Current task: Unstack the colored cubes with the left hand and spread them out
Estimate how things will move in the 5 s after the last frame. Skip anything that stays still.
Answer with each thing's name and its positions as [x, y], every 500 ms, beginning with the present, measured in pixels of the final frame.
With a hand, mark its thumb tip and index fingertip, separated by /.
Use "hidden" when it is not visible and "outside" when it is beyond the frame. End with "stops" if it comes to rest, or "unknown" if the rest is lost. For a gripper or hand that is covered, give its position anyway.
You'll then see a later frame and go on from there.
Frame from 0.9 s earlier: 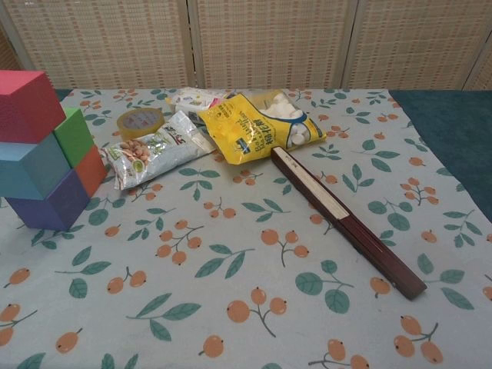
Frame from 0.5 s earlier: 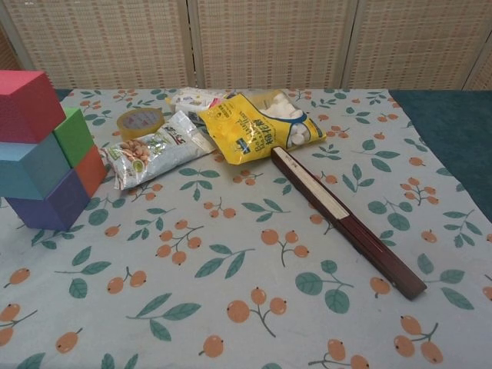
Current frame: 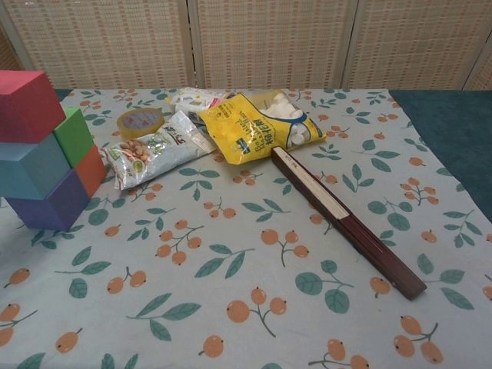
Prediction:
red foam cube: [17, 106] [17, 106] [11, 106] [31, 91] [110, 117] [208, 195] [228, 221] stops
light blue foam cube: [24, 165] [24, 165] [21, 165] [22, 165] [24, 165] [24, 165] [24, 165] [24, 165] [24, 165] [116, 196] [132, 203]
purple foam cube: [48, 197] [48, 197] [47, 197] [47, 197] [48, 197] [48, 197] [48, 197] [48, 197] [48, 197] [82, 197] [92, 199]
five-fingered robot hand: outside [28, 121]/[63, 55] [24, 121]/[53, 77] [46, 107]/[67, 79] [125, 137]/[144, 110] [216, 217]/[248, 171] [183, 208]/[230, 129] [4, 154]/[43, 74] outside [104, 204]/[148, 121] [111, 222]/[159, 153]

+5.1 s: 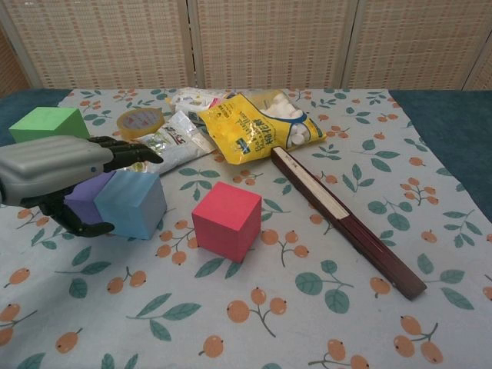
light blue foam cube: [131, 204] [131, 204] [139, 196] [90, 252] [97, 281] [100, 284] stops
green foam cube: [52, 137] [52, 137] [52, 137] [52, 137] [52, 137] [52, 137] [52, 137] [53, 134] [2, 158] [6, 209] [8, 229]
five-fingered robot hand: [113, 227]/[161, 161] [115, 225]/[158, 165] [129, 215]/[166, 165] [73, 276]/[129, 220] [46, 246]/[110, 165] [40, 173]/[88, 99] [59, 151]/[95, 97] [65, 141]/[78, 123] [0, 169]/[11, 147] [12, 163]/[3, 111] outside

